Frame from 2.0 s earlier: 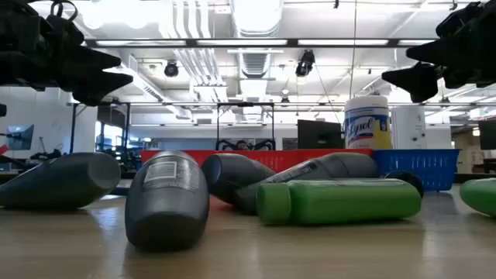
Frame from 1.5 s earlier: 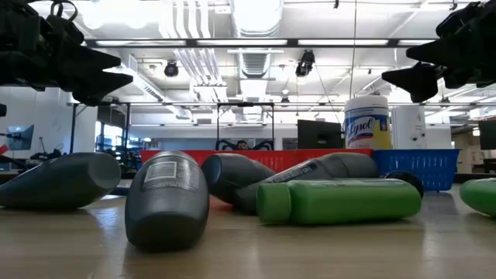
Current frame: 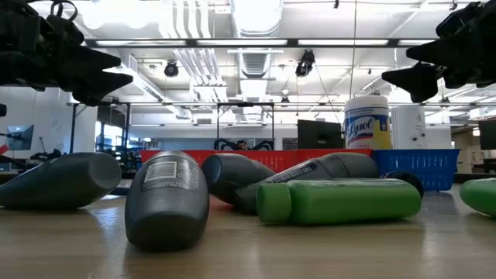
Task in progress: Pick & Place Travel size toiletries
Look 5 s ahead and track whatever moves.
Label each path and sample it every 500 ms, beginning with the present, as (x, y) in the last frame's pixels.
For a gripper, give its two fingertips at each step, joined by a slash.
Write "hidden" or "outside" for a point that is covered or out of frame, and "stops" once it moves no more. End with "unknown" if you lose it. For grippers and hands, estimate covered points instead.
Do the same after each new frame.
small green bottle: (493, 197) (493, 197) (493, 197) (493, 197) (493, 197) (493, 197) (493, 197) (493, 197) (493, 197) (493, 196) (481, 153)
robot's right gripper: (404, 57)/(381, 78) (404, 57)/(381, 78) (404, 57)/(381, 78) (404, 57)/(381, 78) (404, 57)/(381, 78) (401, 59)/(380, 78) (401, 6)/(385, 55) (389, 9)/(386, 59) (473, 78)/outside (484, 220)/outside outside

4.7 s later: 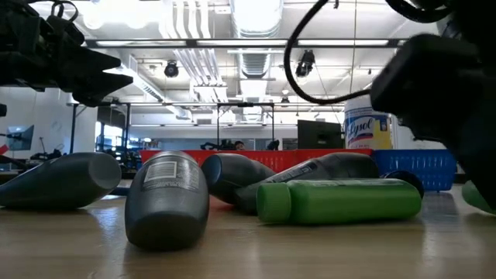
small green bottle: (494, 196) (473, 124) (442, 102) (415, 134) hidden hidden hidden hidden hidden hidden hidden
robot's left gripper: (130, 87)/(119, 73) (130, 87)/(119, 73) (130, 88)/(119, 74) (130, 88)/(119, 74) (129, 66)/(119, 31) (123, 94)/(126, 62) (38, 99)/outside outside outside outside (177, 85)/(175, 80)
robot's right gripper: outside outside (406, 112)/(422, 116) (391, 134)/(418, 139) (365, 113)/(401, 124) (365, 113)/(400, 124) (365, 113)/(401, 124) (366, 114)/(399, 124) (365, 113)/(400, 124) (310, 63)/(337, 95) (244, 36)/(266, 80)

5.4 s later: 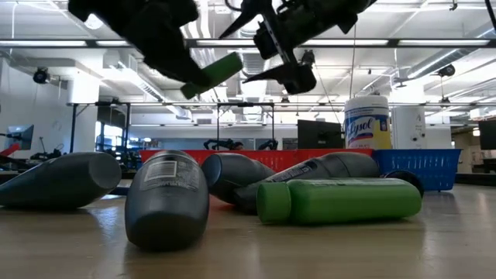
small green bottle: (212, 75) (235, 85) (258, 95) (310, 106) (391, 117) hidden hidden hidden hidden hidden hidden
black tube with round cap: (401, 187) (401, 187) (401, 187) (401, 187) (401, 187) (401, 187) (401, 187) (403, 187) (402, 174) (367, 105) (335, 137)
dark grey bottle: (308, 183) (308, 183) (308, 183) (308, 183) (308, 183) (308, 183) (308, 183) (304, 183) (290, 184) stops
robot's left gripper: (209, 85)/(208, 82) (219, 87)/(219, 84) (220, 87)/(219, 84) (188, 85)/(186, 77) (184, 87)/(185, 83) (180, 92)/(177, 85) (166, 102)/(161, 96) (155, 109)/(146, 107) (146, 121)/(134, 121) (146, 119)/(134, 119) (160, 110)/(141, 102)
robot's right gripper: (221, 39)/(243, 80) (229, 56)/(247, 86) (237, 69)/(243, 79) (344, 89)/(352, 92) (391, 112)/(403, 111) (385, 124)/(413, 126) (365, 139)/(416, 151) (353, 170)/(423, 184) (387, 198)/(434, 203) (365, 109)/(372, 111) (326, 136)/(341, 141)

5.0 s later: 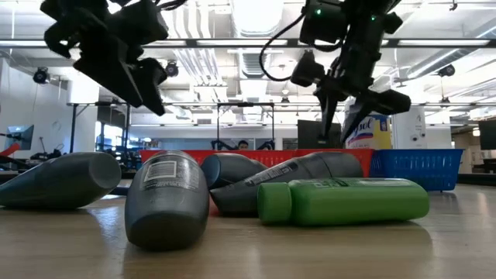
robot's left gripper: (163, 110)/(142, 103) (189, 137)/(143, 145) (213, 180)/(165, 187) (197, 192)/(172, 195) (258, 31)/(254, 25) outside outside outside outside outside outside
robot's right gripper: (325, 136)/(341, 141) (320, 105)/(352, 119) (333, 101)/(374, 118) (342, 93)/(379, 111) (338, 58)/(367, 83) outside/(305, 11) outside outside outside outside outside

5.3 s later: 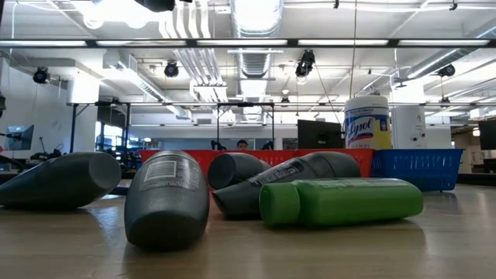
dark toiletry tube: hidden hidden hidden (245, 1) hidden (326, 80) (325, 133) (332, 145) hidden hidden hidden
small slim tube: (113, 191) (113, 191) (113, 191) (113, 191) (113, 191) (113, 191) (113, 191) (113, 191) (113, 191) (112, 187) (108, 167)
robot's left gripper: outside outside outside outside (241, 24)/outside (185, 73)/(191, 49) (159, 90)/(164, 64) (138, 101)/(132, 77) (95, 142)/(78, 122) (79, 166)/(59, 157) (78, 192)/(70, 194)
robot's right gripper: outside outside outside outside (336, 2)/(336, 2) (337, 82)/(337, 82) (333, 133)/(333, 133) (328, 146)/(338, 148) (317, 111)/(340, 116) (330, 102)/(351, 103) (366, 97)/(385, 100)

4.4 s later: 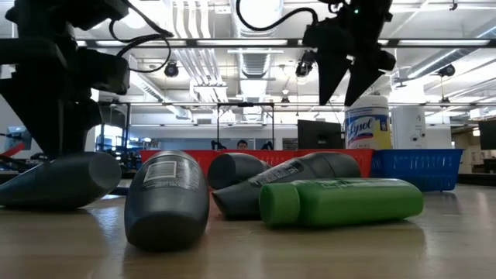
small slim tube: (113, 191) (109, 171) (119, 152) (189, 131) hidden hidden hidden hidden hidden hidden hidden
robot's left gripper: (77, 162)/(56, 151) (79, 191)/(69, 193) (117, 141)/(117, 140) (192, 130)/(195, 128) (188, 154)/(201, 147) (185, 106)/(196, 96) (157, 96)/(164, 84) (145, 89)/(149, 75) (145, 84)/(148, 70) (147, 83)/(151, 70) (151, 81)/(156, 68)
robot's right gripper: (324, 103)/(347, 106) (359, 99)/(380, 101) (371, 90)/(388, 93) (368, 88)/(386, 91) (368, 88)/(387, 91) (350, 76)/(351, 98) (307, 126)/(311, 138) (273, 158)/(283, 160) (354, 154)/(334, 151) (352, 180)/(326, 175) (355, 188)/(330, 185)

